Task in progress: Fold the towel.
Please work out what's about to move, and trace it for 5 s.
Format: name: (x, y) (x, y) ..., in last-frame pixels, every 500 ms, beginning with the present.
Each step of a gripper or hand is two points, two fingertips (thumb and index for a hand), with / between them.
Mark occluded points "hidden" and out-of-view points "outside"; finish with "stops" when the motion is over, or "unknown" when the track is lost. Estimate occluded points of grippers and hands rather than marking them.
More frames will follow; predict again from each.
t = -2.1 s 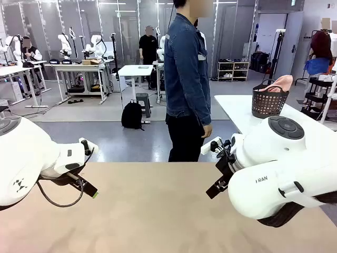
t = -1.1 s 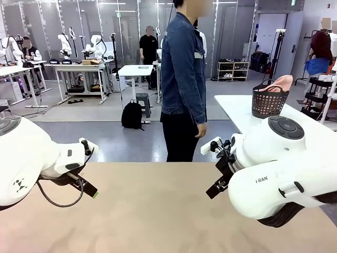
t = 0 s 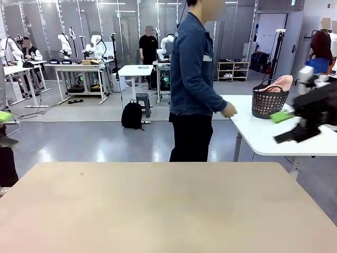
black perforated basket: (270, 101) (270, 102) (264, 101) (250, 102) (210, 111) (187, 115) (229, 143) (255, 167) stops
pink towel: (274, 94) (274, 94) (267, 94) (251, 95) (211, 104) (189, 108) (231, 138) (257, 161) (259, 155) (260, 150) (252, 149)
hand on the left: (236, 112)/(232, 116) (270, 91)/(273, 94) (266, 92)/(265, 100) (237, 93)/(239, 104) (193, 95)/(193, 105) (166, 95)/(166, 105) (202, 119)/(200, 132) (223, 134)/(222, 151) (204, 136)/(204, 150) (185, 138)/(186, 149) (165, 139)/(168, 147)
hand on the right: outside (255, 76)/(258, 82) outside (235, 90)/(240, 93) outside outside (237, 117)/(243, 121) (263, 137)/(269, 137) (259, 131)/(267, 133) (255, 124)/(265, 129) (244, 123)/(255, 131)
robot's left gripper: (17, 124)/(25, 146) outside outside stops
robot's right gripper: (269, 141)/(266, 121) outside outside stops

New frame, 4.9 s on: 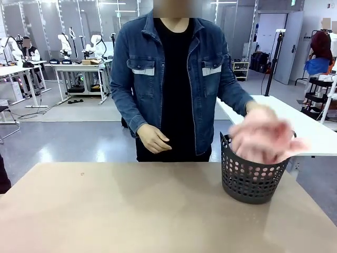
pink towel: (262, 145) (215, 163) (168, 181) (169, 177) (172, 176) (156, 141) (154, 134) (157, 155) (154, 155) (144, 152) (143, 153)
hand on the left: (169, 140)/(171, 148) (148, 135)/(154, 143) (128, 131)/(136, 138) (141, 162)/(135, 178) (143, 155)/(143, 163) (157, 77)/(164, 81) (130, 66)/(142, 73) (119, 110)/(122, 116) (98, 118)/(103, 127) (79, 111)/(85, 119) (78, 109)/(83, 118)
hand on the right: (251, 119)/(263, 126) (213, 139)/(221, 147) (175, 160)/(179, 167) (182, 156)/(186, 165) (187, 153)/(190, 161) (194, 131)/(191, 148) (193, 123)/(186, 132) (206, 114)/(193, 119) (203, 113)/(194, 124) (206, 105)/(200, 118) (210, 105)/(205, 120)

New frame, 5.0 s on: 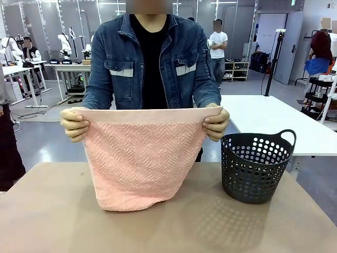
pink towel: (143, 153) (147, 149) (150, 149) (147, 148) (147, 148) (147, 148) (147, 148) (147, 146) stops
hand on the left: (78, 109)/(83, 118) (80, 98)/(85, 105) (94, 97)/(87, 103) (84, 95)/(79, 105) (84, 95)/(78, 105) (83, 95)/(78, 105) (83, 95)/(78, 105) (82, 94)/(78, 102) (82, 93)/(78, 101) stops
hand on the right: (210, 105)/(205, 120) (221, 103)/(215, 114) (224, 101)/(219, 112) (224, 100)/(217, 110) (224, 100)/(218, 110) (224, 100)/(218, 110) (225, 100)/(219, 110) (225, 98)/(219, 107) (226, 97)/(219, 106) (226, 96)/(220, 104) (226, 95)/(220, 103)
robot's left gripper: outside outside outside outside outside outside/(7, 83) (44, 85)/(57, 58) (78, 87)/(88, 64) (92, 99)/(101, 77) (105, 113)/(112, 93) (110, 113)/(111, 110)
robot's right gripper: outside outside outside (318, 108)/(325, 125) (316, 108)/(325, 125) (299, 95)/(310, 115) (247, 70)/(259, 96) (211, 66)/(220, 90) (203, 82)/(208, 102) (197, 101)/(200, 118) (197, 114)/(197, 121)

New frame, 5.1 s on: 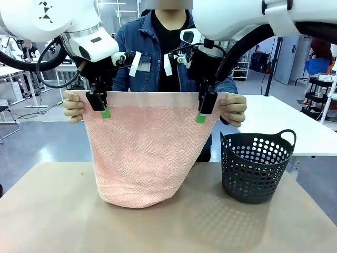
pink towel: (147, 144) (148, 144) (147, 146) (147, 146) (146, 146) (149, 142) (152, 137) (155, 132) (155, 134) (155, 136) (154, 140)
hand on the left: (81, 92)/(79, 99) (82, 92)/(81, 99) (80, 97)/(78, 104) outside outside outside outside (131, 67)/(128, 72) (125, 71)/(123, 77) (119, 74)/(117, 81) (98, 81)/(97, 88)
hand on the right: (226, 95)/(220, 102) (226, 95)/(221, 102) (226, 98)/(224, 107) outside outside outside outside (211, 87)/(213, 93) outside outside (218, 82)/(215, 93)
robot's left gripper: (107, 117)/(112, 103) (107, 112)/(108, 108) (107, 112)/(107, 111) stops

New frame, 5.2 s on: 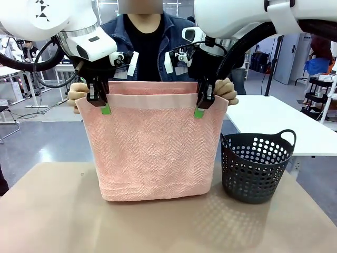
pink towel: (154, 141) (152, 145) (151, 147) (151, 148) (151, 149) (151, 148) (152, 146) (154, 147) (155, 149) stops
hand on the left: (90, 84)/(90, 90) (86, 89)/(86, 96) outside outside outside outside (88, 91)/(83, 103) (88, 90)/(86, 104) (87, 91)/(88, 106) (88, 90)/(86, 107) (88, 91)/(88, 105)
hand on the right: (218, 82)/(215, 93) (218, 91)/(222, 97) outside outside outside outside (220, 93)/(226, 103) (219, 94)/(222, 103) (219, 92)/(218, 100) (217, 91)/(220, 100) (220, 90)/(220, 99)

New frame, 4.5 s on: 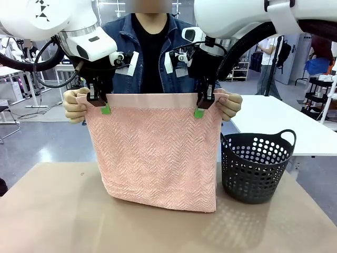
pink towel: (155, 149) (156, 149) (157, 148) (157, 146) (157, 144) (156, 143) (156, 142) (156, 142) (155, 142) (154, 142) (152, 139)
hand on the left: (88, 90)/(86, 107) (88, 91)/(88, 105) (90, 91)/(90, 102) (91, 89)/(89, 99) (88, 87)/(87, 96) (84, 85)/(86, 93) (80, 85)/(86, 92) (78, 85)/(86, 92) (78, 86)/(86, 92) (89, 113)/(98, 120) (114, 167)/(119, 178)
hand on the right: (217, 91)/(220, 100) (220, 90)/(220, 99) (222, 89)/(219, 97) (223, 87)/(219, 94) (224, 86)/(219, 92) (224, 86)/(220, 91) (227, 85)/(221, 90) (228, 84)/(222, 89) (228, 84)/(221, 89) (215, 108)/(208, 116) (191, 158)/(186, 169)
robot's left gripper: (108, 113)/(108, 112) (106, 116)/(109, 108) (106, 108)/(109, 98) (94, 74)/(98, 50) (88, 70)/(92, 44) (103, 83)/(107, 59) (108, 98)/(114, 78) (112, 101)/(112, 98) (110, 102)/(112, 98) (109, 100)/(110, 100) (110, 102)/(111, 101)
robot's right gripper: (197, 117)/(197, 117) (197, 114)/(197, 119) (198, 104)/(199, 117) (207, 68)/(208, 88) (210, 55)/(213, 77) (202, 71)/(205, 91) (200, 86)/(203, 102) (201, 103)/(201, 105) stops

